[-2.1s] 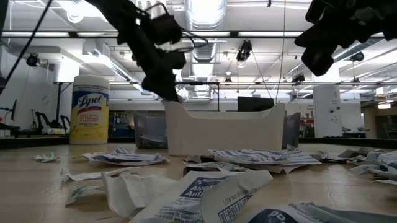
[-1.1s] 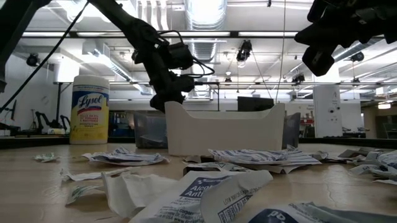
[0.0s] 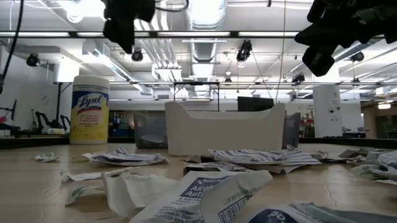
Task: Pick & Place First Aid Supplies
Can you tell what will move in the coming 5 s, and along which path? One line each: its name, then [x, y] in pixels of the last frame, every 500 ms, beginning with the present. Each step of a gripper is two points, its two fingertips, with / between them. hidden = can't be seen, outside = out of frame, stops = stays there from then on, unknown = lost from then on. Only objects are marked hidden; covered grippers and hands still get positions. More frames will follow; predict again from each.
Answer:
robot's left gripper: [129, 53]/[131, 46] [133, 46]/[132, 34] [105, 80]/[104, 67] [107, 98]/[104, 89] [112, 88]/[109, 78] [98, 79]/[94, 68] [88, 70]/[81, 60] [83, 63]/[73, 53] stops
robot's right gripper: [295, 38]/[295, 39] [295, 38]/[295, 39] [295, 38]/[295, 39] [292, 26]/[291, 27] outside outside [340, 0]/[340, 1] outside outside outside outside

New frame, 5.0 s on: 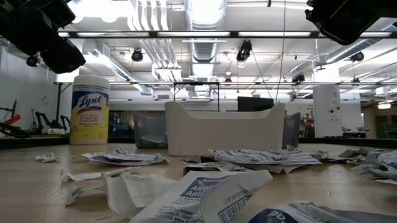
crumpled white and blue wipe packet: [387, 162] [387, 162] [387, 162] [387, 162] [383, 160] [383, 158] [382, 164] [391, 123] [242, 54] [195, 38] [166, 27]
robot's left gripper: [82, 62]/[71, 52] [83, 62]/[73, 53] [83, 62]/[73, 53] [83, 62]/[73, 52] [84, 60]/[74, 50] [84, 59]/[74, 49] [84, 59]/[74, 49] [85, 57]/[75, 47] [95, 37]/[85, 24] [107, 27]/[98, 14] [127, 23]/[121, 9]
robot's right gripper: outside outside outside outside outside outside outside outside [243, 57]/[244, 59] [184, 36]/[186, 37] [169, 29]/[170, 30]

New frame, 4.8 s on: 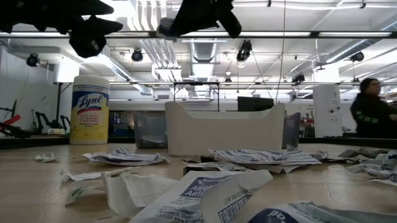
crumpled white and blue wipe packet: [167, 28] [163, 25] [164, 24] [163, 24] [162, 23] [164, 24] [164, 30] [167, 54] [174, 87] hidden hidden
robot's left gripper: [121, 25]/[114, 11] [139, 26]/[135, 13] [161, 24]/[159, 11] [164, 27]/[164, 15] [162, 35]/[163, 24] [163, 31]/[163, 31] [163, 33]/[163, 33] [163, 57]/[163, 57] [171, 90]/[171, 90] [173, 117]/[173, 117] [164, 120]/[164, 120]
robot's right gripper: [172, 32]/[174, 33] [168, 28]/[169, 29] [167, 26]/[168, 27] [167, 27]/[169, 28] [167, 25]/[168, 26] [166, 23]/[167, 24] [191, 54]/[197, 59] [258, 50]/[259, 52] [291, 2]/[290, 4] outside [311, 16]/[310, 17]

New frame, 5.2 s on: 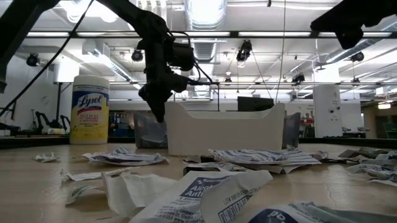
robot's left gripper: [160, 121]/[160, 121] [165, 120]/[166, 120] [172, 104]/[176, 102] [164, 83]/[169, 81] [152, 57]/[158, 53] [139, 41]/[145, 37] [105, 37]/[106, 33] [88, 54]/[87, 48] [76, 61]/[73, 54] [74, 65]/[70, 59] [73, 54]/[68, 46]
robot's right gripper: [311, 27]/[311, 28] [311, 24]/[311, 26] [311, 25]/[311, 26] [315, 22]/[314, 24] [352, 5]/[349, 7] [354, 4]/[350, 7] [350, 50]/[347, 53] [386, 73]/[379, 81] outside outside outside

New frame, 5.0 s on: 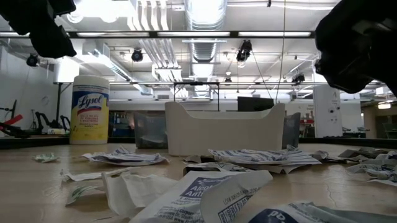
crumpled white and blue wipe packet: [380, 155] [380, 155] [380, 155] [380, 155] [381, 155] [381, 151] [380, 144] [377, 121] [324, 81] [231, 36] [196, 24]
robot's left gripper: [73, 54]/[68, 46] [64, 71]/[58, 65] [60, 82]/[54, 76] [60, 82]/[54, 76] [61, 81]/[55, 75] [63, 77]/[57, 71] [63, 77]/[57, 70] [64, 76]/[58, 69] [76, 47]/[70, 36] [98, 28]/[91, 16] [129, 7]/outside
robot's right gripper: outside outside outside outside outside outside outside outside [319, 97]/[319, 97] [227, 43]/[227, 43] [204, 40]/[204, 40]

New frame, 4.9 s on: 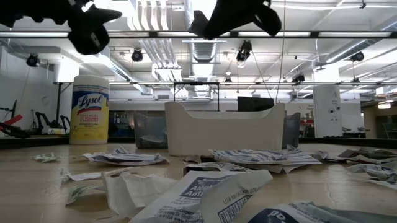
crumpled white and blue wipe packet: [199, 24] [186, 21] [178, 20] [178, 21] [178, 22] [178, 27] [166, 41] [148, 64] [156, 72] [174, 89] hidden
robot's left gripper: [121, 11]/outside [159, 7]/outside [176, 19]/outside [183, 28]/[184, 7] [182, 35]/[185, 19] [184, 27]/[184, 26] [174, 41]/[174, 41] [153, 65]/[153, 65] [160, 74]/[160, 74] [179, 90]/[179, 90] [184, 101]/[184, 101]
robot's right gripper: [207, 38]/[207, 38] [188, 35]/[188, 35] [186, 33]/[186, 33] [186, 33]/[186, 33] [186, 33]/[186, 33] [187, 34]/[187, 34] [200, 47]/[200, 47] [236, 49]/[236, 49] [261, 24]/[261, 24] [298, 17]/[298, 17] [313, 30]/[313, 30]

